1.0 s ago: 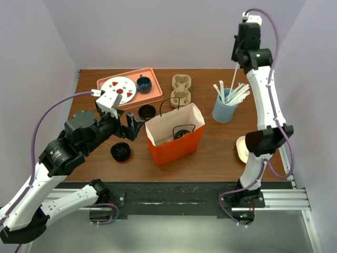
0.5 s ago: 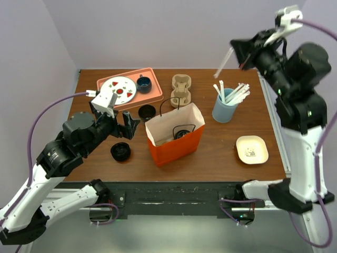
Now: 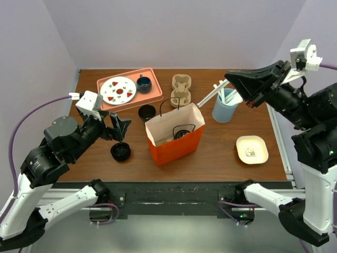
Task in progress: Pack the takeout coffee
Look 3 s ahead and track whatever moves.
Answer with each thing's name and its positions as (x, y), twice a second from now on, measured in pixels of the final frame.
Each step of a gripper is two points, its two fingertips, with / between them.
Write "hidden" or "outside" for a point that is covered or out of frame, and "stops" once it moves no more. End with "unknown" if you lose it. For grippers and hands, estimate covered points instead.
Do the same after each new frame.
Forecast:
white wrapped straw: (213, 93) (196, 103) (172, 120) (163, 141) hidden hidden hidden
robot's left gripper: (109, 111)/(130, 119) (103, 115)/(124, 122) (101, 117)/(122, 124) (96, 119)/(116, 125) (94, 115)/(115, 122) (97, 105)/(117, 115) (98, 105)/(118, 114)
robot's right gripper: (225, 70)/(225, 70) (205, 79)/(205, 79) (171, 97)/(171, 97) (147, 119)/(151, 114) (151, 108)/(170, 96) (197, 100)/(214, 97) (195, 105)/(214, 103)

